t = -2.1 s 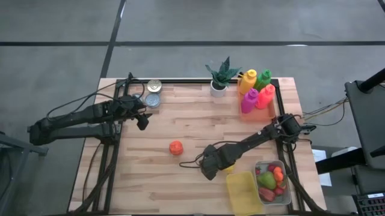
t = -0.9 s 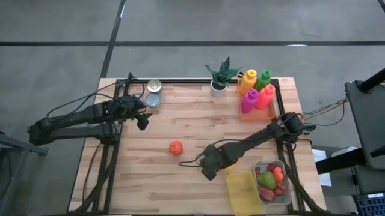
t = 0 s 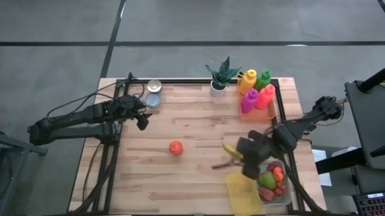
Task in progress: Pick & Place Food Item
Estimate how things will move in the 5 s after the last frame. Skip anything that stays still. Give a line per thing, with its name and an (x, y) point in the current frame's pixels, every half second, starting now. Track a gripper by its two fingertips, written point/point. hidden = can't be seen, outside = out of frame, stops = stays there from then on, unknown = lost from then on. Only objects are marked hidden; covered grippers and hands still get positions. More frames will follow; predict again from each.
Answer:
yellow banana: (239, 156) (256, 167) (265, 172) (268, 171) (266, 176) (263, 182) (265, 185) stops
robot's right gripper: (241, 161)/(242, 157) (266, 171)/(264, 167) (271, 174)/(271, 170) (260, 171)/(263, 170) (251, 178)/(255, 177) (259, 184)/(263, 183) (265, 188)/(268, 187) (262, 187)/(265, 186) stops

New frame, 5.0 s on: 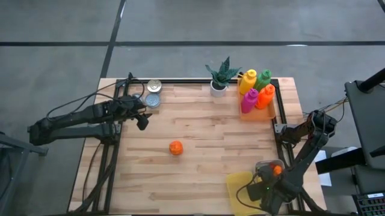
robot's right gripper: (262, 189)/(265, 188) (262, 190)/(265, 189) (262, 189)/(266, 188) (260, 189)/(270, 186) (262, 182)/(272, 176) (254, 163)/(260, 154) (236, 139)/(238, 128) (209, 136)/(208, 123) (184, 139)/(181, 127) (176, 145)/(174, 134) (173, 149)/(171, 139)

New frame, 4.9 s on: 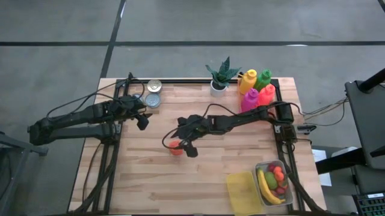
round orange fruit: (176, 148) (176, 148) (176, 148) (176, 148) (177, 149) (177, 150) (177, 148) (177, 148) (178, 147) (186, 141) (212, 136)
robot's right gripper: (174, 149)/(171, 139) (173, 150)/(171, 140) (176, 152)/(173, 143) (177, 153)/(175, 144) (178, 153)/(175, 144) (177, 154)/(175, 141) (179, 155)/(176, 142) (179, 154)/(176, 143) (179, 153)/(177, 143) (184, 145)/(182, 135) (212, 141)/(213, 130)

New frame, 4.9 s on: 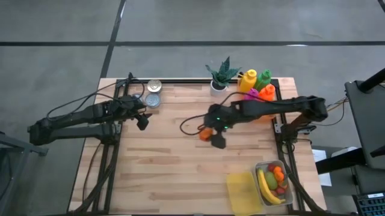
round orange fruit: (206, 134) (237, 145) (260, 162) (266, 169) stops
robot's right gripper: (206, 140)/(206, 129) (238, 151)/(240, 141) (261, 169)/(267, 159) (267, 173)/(275, 164) (266, 173)/(273, 164) (264, 174)/(274, 164) (268, 176)/(279, 165) (264, 164)/(275, 153) (251, 146)/(256, 132) (236, 139)/(238, 122) (225, 133)/(225, 116)

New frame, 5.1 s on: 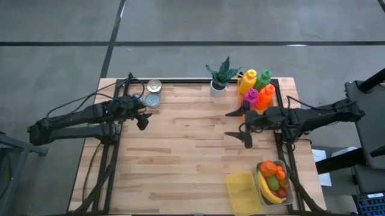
silver-blue tin can: (153, 101) (153, 101) (153, 101) (153, 101) (153, 101) (153, 101) (153, 101) (153, 101) (153, 101) (153, 101) (158, 119)
robot's left gripper: (147, 106)/(152, 114) (147, 106)/(152, 114) (147, 106)/(152, 114) (147, 106)/(152, 114) (148, 110)/(154, 116) (156, 103)/(161, 110) (148, 93)/(157, 97) (149, 98)/(158, 103) (148, 94)/(156, 98) (149, 99)/(157, 102) (156, 108)/(164, 112)
robot's right gripper: (226, 133)/(225, 116) (240, 132)/(239, 118) (245, 131)/(244, 118) stops

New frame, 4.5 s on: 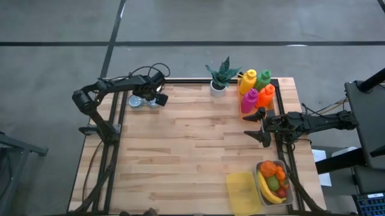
silver-blue tin can: (153, 101) (158, 119) (164, 138) (170, 152) (180, 147) (188, 142) stops
robot's left gripper: (149, 99)/(157, 102) (156, 108)/(164, 112) (162, 129)/(169, 136) (169, 154)/(176, 160) (182, 157)/(190, 161) (188, 141)/(196, 145) (184, 135)/(193, 140) (176, 130)/(185, 134) (176, 130)/(185, 135) (173, 130)/(181, 136) (172, 128)/(182, 132)

